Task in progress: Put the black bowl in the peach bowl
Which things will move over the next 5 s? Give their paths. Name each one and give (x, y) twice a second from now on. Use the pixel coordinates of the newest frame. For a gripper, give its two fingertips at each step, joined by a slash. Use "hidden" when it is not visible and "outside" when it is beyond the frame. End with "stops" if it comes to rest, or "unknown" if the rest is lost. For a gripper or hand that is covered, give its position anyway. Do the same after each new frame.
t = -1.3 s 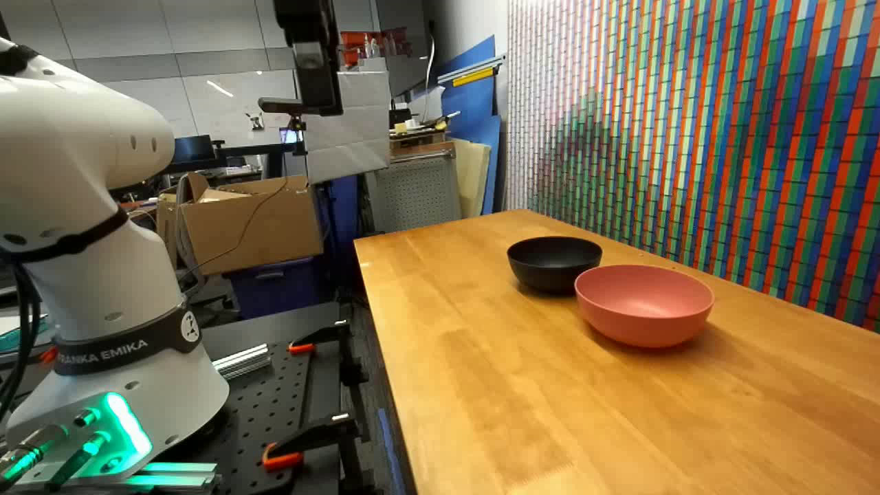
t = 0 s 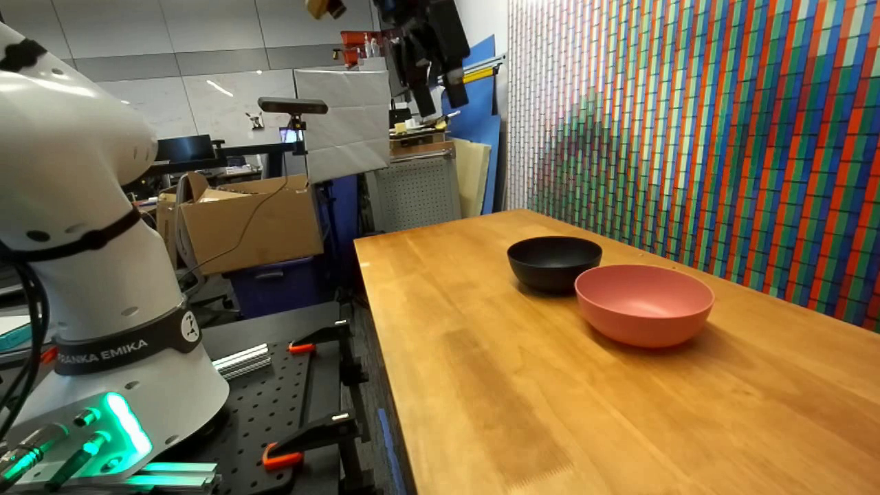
black bowl: (554, 264) (554, 264) (554, 264) (554, 264) (553, 263) (565, 257) (598, 214) (638, 220) (640, 257) (638, 285) (639, 287)
gripper: (461, 106)/(431, 116) (499, 163)/(468, 165) (534, 215)/(504, 212) (528, 246)/(505, 240) (526, 266)/(518, 263) (535, 254)/(533, 253) (565, 210)/(563, 210) (599, 208)/(597, 208) (599, 260)/(596, 260) (610, 268)/(599, 268) (653, 212)/(618, 217)

